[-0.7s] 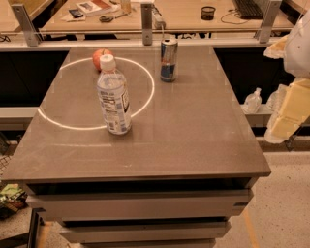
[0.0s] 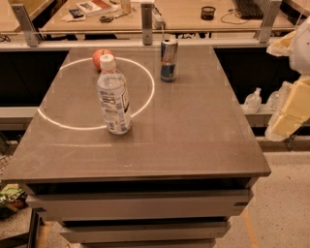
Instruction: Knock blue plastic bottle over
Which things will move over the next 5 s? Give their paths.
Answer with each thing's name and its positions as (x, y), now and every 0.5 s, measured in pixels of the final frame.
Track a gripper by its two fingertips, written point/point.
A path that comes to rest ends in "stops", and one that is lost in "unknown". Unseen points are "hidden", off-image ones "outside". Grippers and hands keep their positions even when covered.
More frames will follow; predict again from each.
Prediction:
white gripper with yellow fingers: (268, 50)/(270, 137) (259, 57)/(258, 139) (249, 64)/(246, 142) (236, 72)/(232, 146) (230, 76)/(227, 148) (211, 75)/(205, 143) (191, 73)/(183, 138) (169, 71)/(162, 134) (148, 69)/(141, 129) (138, 72)/(130, 129) (127, 74)/(119, 130)

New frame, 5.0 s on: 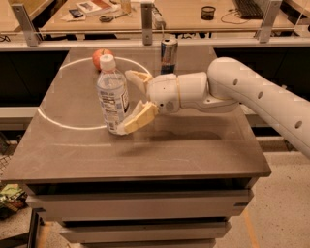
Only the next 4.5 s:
clear plastic water bottle: (114, 98) (114, 98) (120, 94) (129, 88) (139, 82) (155, 74) (163, 76) (164, 93) (166, 108) (168, 110)
white gripper with yellow fingers: (127, 74)/(119, 130) (118, 77)/(110, 131) (121, 77)/(113, 124) (128, 77)/(121, 114) (136, 77)/(129, 103) (153, 72)/(150, 96) (162, 75)/(164, 97) (169, 89)/(170, 112) (171, 101)/(172, 125) (173, 103)/(174, 127)

